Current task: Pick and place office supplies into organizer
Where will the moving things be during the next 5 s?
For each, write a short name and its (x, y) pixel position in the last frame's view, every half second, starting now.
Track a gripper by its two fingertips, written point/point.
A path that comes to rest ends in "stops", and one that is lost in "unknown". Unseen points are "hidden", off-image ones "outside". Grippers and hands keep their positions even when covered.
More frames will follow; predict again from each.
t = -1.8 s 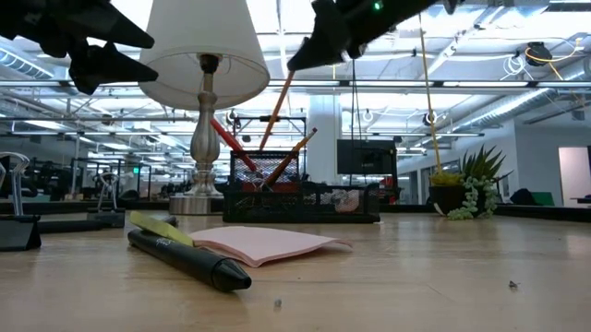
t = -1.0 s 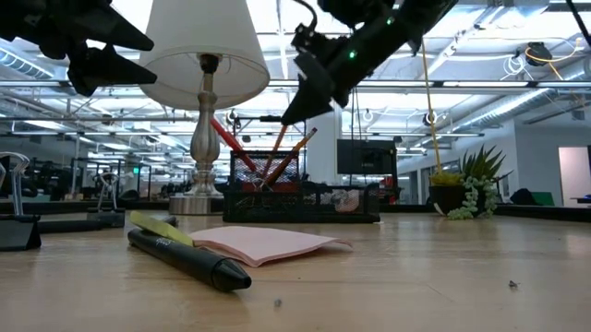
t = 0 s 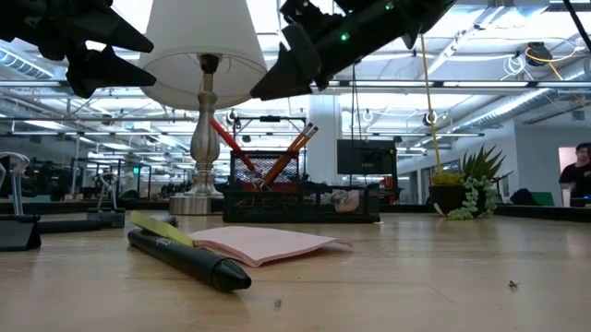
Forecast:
pink sticky notes: (263, 243) (263, 243) (263, 243) (263, 243) (263, 243) (263, 243) (248, 240) (242, 239) (242, 239) (239, 238) (265, 224)
yellow sticky notes: (161, 228) (161, 228) (161, 228) (161, 228) (161, 228) (161, 228) (150, 227) (145, 226) stops
robot's left gripper: (156, 79)/(153, 47) (155, 80)/(150, 46) (165, 96)/(165, 65) (170, 102)/(173, 74) (169, 104)/(171, 75) (169, 104)/(170, 75) (169, 103)/(170, 73) (170, 100)/(171, 69) (170, 100)/(171, 69) (171, 99)/(171, 68) (172, 95)/(173, 62)
robot's right gripper: (253, 93)/(261, 95) (256, 91)/(259, 97) (382, 78)/(356, 70) (382, 206)/(345, 150) (360, 238)/(324, 190) (350, 243)/(316, 199) (316, 290)/(290, 242) (304, 265)/(303, 263) (326, 219)/(308, 189) (319, 258)/(296, 219) (315, 293)/(314, 290)

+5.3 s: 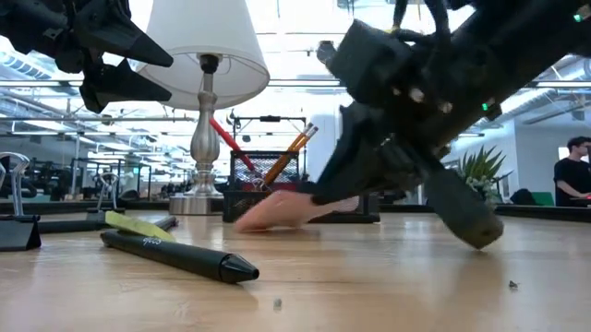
pink sticky notes: (292, 209) (320, 122) (340, 172) (334, 189) (336, 199) (334, 205) (333, 211) stops
robot's right gripper: (317, 197)/(317, 197) (340, 105)/(340, 105) (351, 158)/(351, 158) (338, 175)/(338, 174) (339, 180)/(338, 166) (327, 159)/(327, 139) (298, 78)/(297, 83) (217, 99)/(223, 104) (127, 174)/(154, 161) (122, 184)/(156, 178) (125, 220)/(160, 209)

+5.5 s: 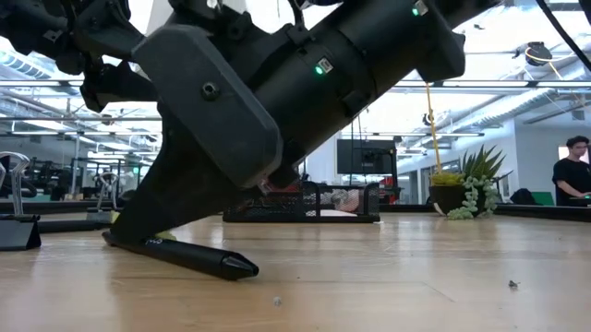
yellow sticky notes: (142, 227) (125, 220) (134, 222) (175, 202) (217, 183) (244, 176) (249, 189) (255, 202) (256, 208) stops
black pen with white logo: (181, 255) (188, 243) stops
robot's right gripper: (132, 238)/(162, 229) (140, 235)/(146, 232) (152, 228)/(155, 226) (189, 207)/(191, 204) (213, 153)/(215, 152) (244, 173)/(245, 171) (249, 176)/(250, 174) (253, 181)/(259, 174) (191, 163)/(201, 157) (139, 141)/(159, 139) (137, 178)/(155, 170)

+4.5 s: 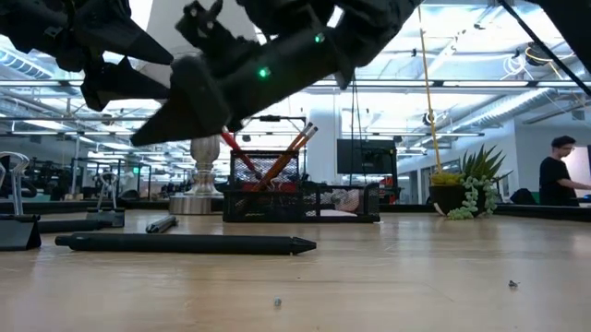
black pen with white logo: (186, 243) (186, 243) (186, 243) (186, 243) (186, 243) (181, 244) (172, 234) (218, 184) (264, 133) (289, 112) (284, 135)
robot's left gripper: (173, 93)/(174, 60) (175, 91)/(175, 58) (171, 89)/(168, 55) (171, 89)/(169, 55) (171, 89)/(169, 55) (172, 90)/(171, 56) (172, 90)/(171, 56) (172, 90)/(171, 57) (177, 75)/(174, 35) stops
robot's right gripper: (139, 141)/(159, 139) (137, 178)/(155, 170) (205, 164)/(213, 161) (222, 154)/(225, 139) (290, 247)/(283, 218) (296, 259)/(290, 244) (283, 252)/(282, 251) (262, 190)/(262, 189) (336, 112)/(335, 111) (340, 82)/(339, 79) (336, 92)/(334, 90)

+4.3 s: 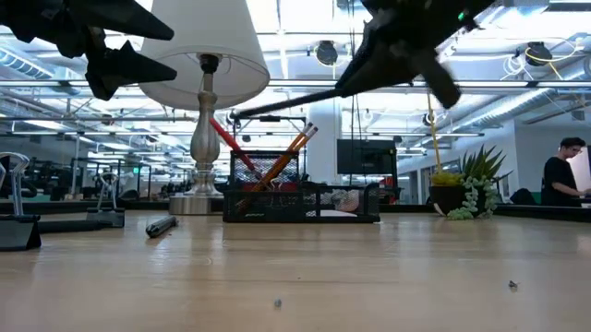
black pen with white logo: (292, 102) (286, 126) (280, 150) (274, 173) stops
robot's left gripper: (177, 73)/(174, 34) (178, 73)/(173, 35) (178, 73)/(173, 37) (176, 77)/(172, 42) (176, 78)/(172, 41) (178, 91)/(176, 54) (178, 91)/(177, 55) (179, 91)/(176, 56) (176, 91)/(170, 55) (172, 91)/(161, 51) (172, 91)/(162, 51)
robot's right gripper: (340, 90)/(339, 88) (332, 79)/(330, 76) (328, 115)/(326, 113) (303, 102)/(298, 91) (311, 45)/(314, 29) (298, 31)/(306, 29) (421, 9)/(410, 23) outside outside (478, 39)/(463, 50) (464, 86)/(454, 91)

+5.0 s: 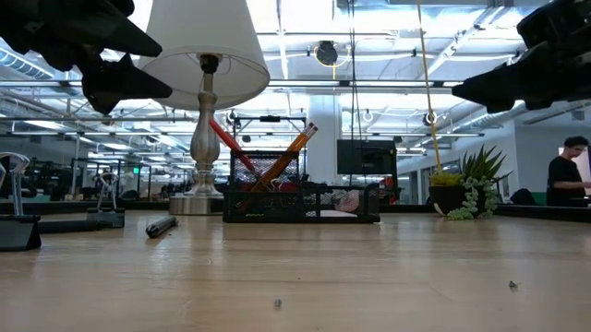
black binder clip: (15, 216) (15, 216) (15, 216) (15, 216) (15, 216) (15, 216) (20, 214) (100, 193) (188, 172) (251, 158) (245, 172)
robot's left gripper: (172, 91)/(162, 51) (113, 85)/(70, 15) (70, 84)/(16, 10) (61, 106)/outside (45, 190)/outside (44, 204)/outside (42, 198)/(33, 196) (119, 174)/(119, 174) (222, 160)/(222, 160) (261, 142)/(263, 142) (257, 151)/(260, 152)

